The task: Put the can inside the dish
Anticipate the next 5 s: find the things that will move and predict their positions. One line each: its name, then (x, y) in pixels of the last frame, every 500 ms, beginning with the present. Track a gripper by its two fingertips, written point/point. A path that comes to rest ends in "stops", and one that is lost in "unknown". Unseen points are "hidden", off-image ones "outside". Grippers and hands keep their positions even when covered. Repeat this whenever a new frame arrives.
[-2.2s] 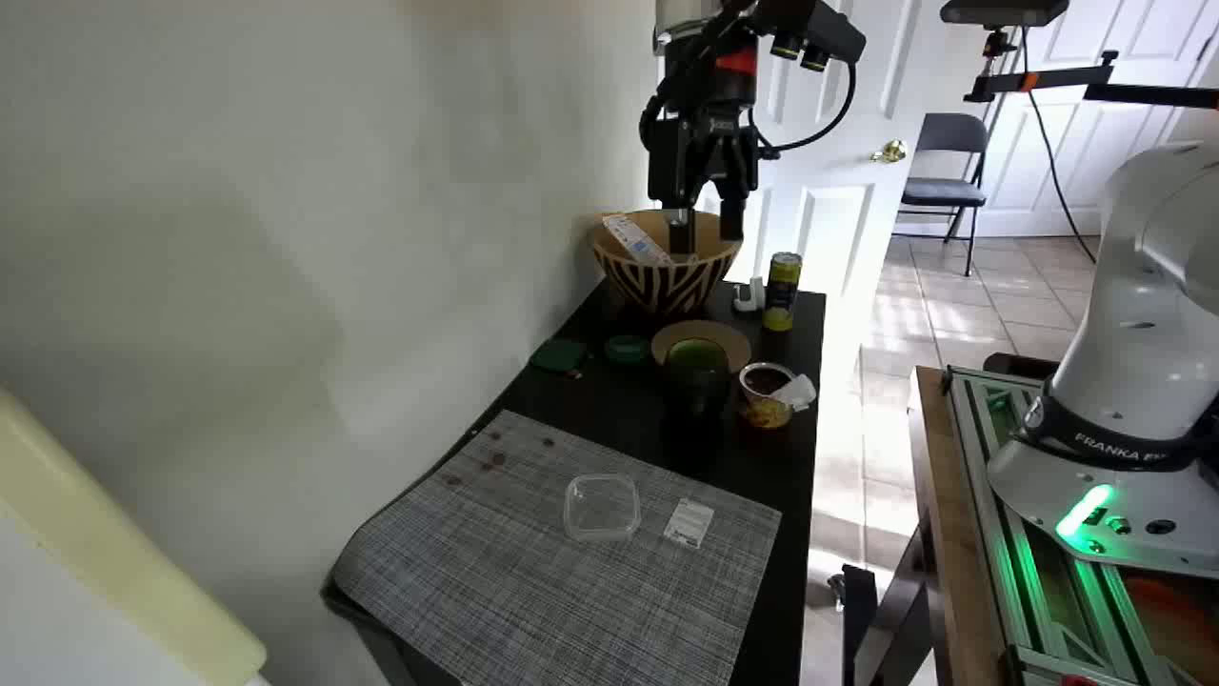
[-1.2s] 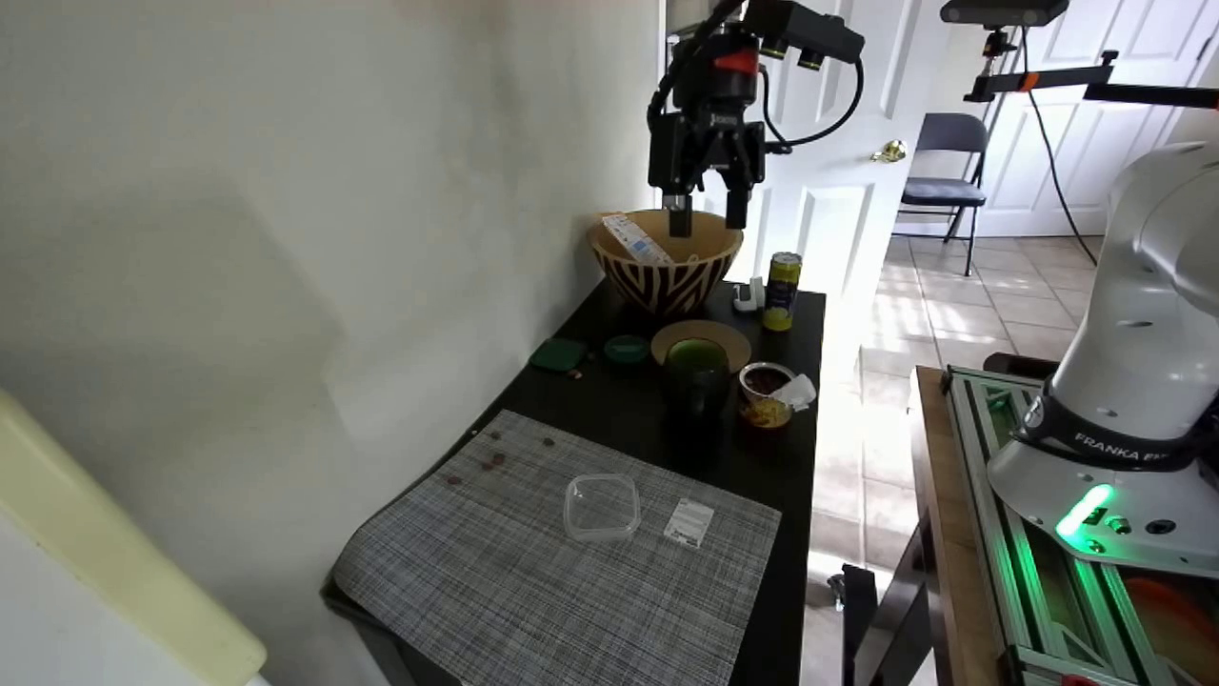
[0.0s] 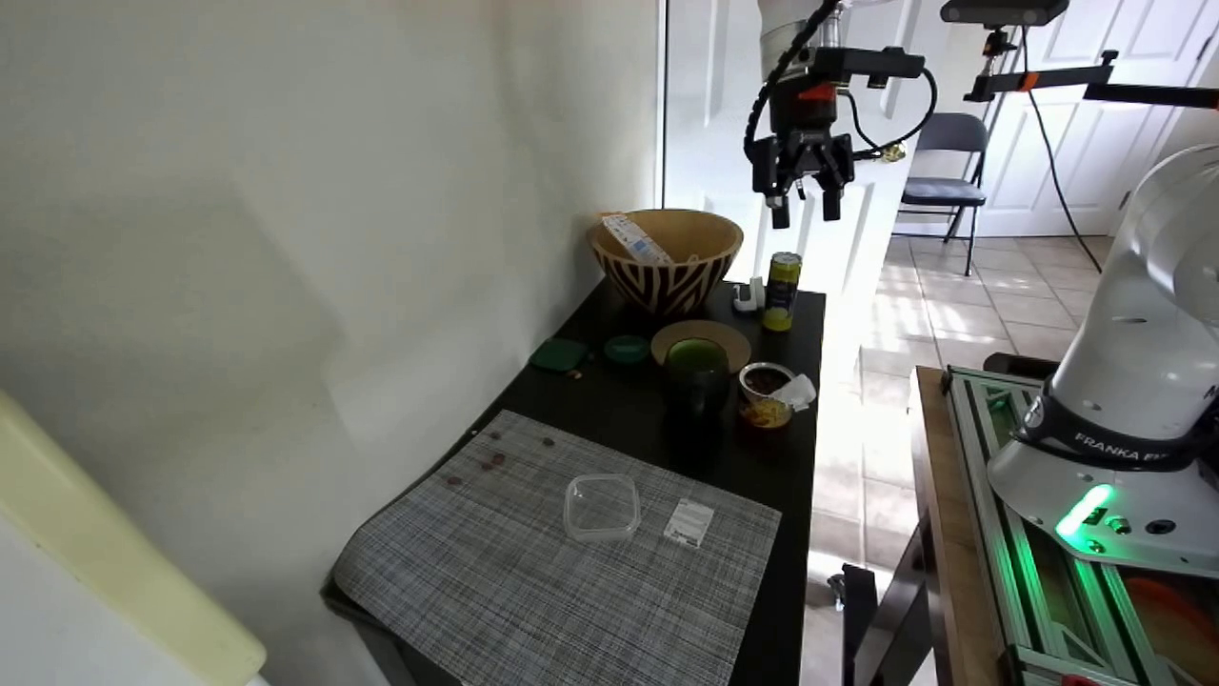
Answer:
gripper: (831, 222)/(784, 230) (833, 217)/(789, 224) (819, 210)/(771, 218) (859, 201)/(810, 212) (849, 221)/(803, 233) (846, 221)/(809, 238) (831, 221)/(798, 236) (811, 230)/(785, 243) (810, 236)/(784, 249) (800, 241)/(775, 254) (795, 249)/(771, 262)

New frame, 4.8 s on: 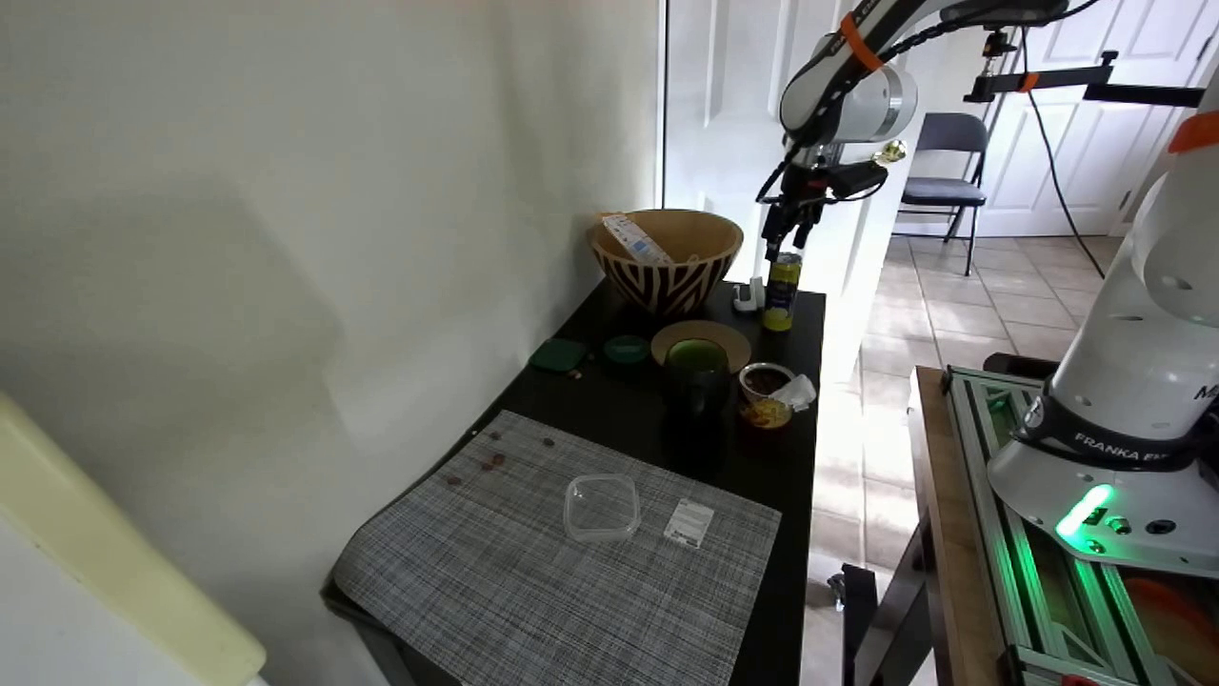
yellow and blue can: (781, 292) (781, 292) (779, 293) (777, 293) (786, 274) (786, 211) (784, 163) (766, 164) (726, 169) (703, 200) (694, 223)
gripper: (797, 247)/(772, 260) (794, 251)/(771, 265) (789, 262)/(770, 273) (787, 263)/(771, 273) (796, 250)/(780, 260) (797, 179)/(780, 189) (796, 124)/(779, 132) (782, 126)/(763, 134) (732, 133)/(712, 141) (712, 170)/(692, 179) (703, 195)/(683, 205)

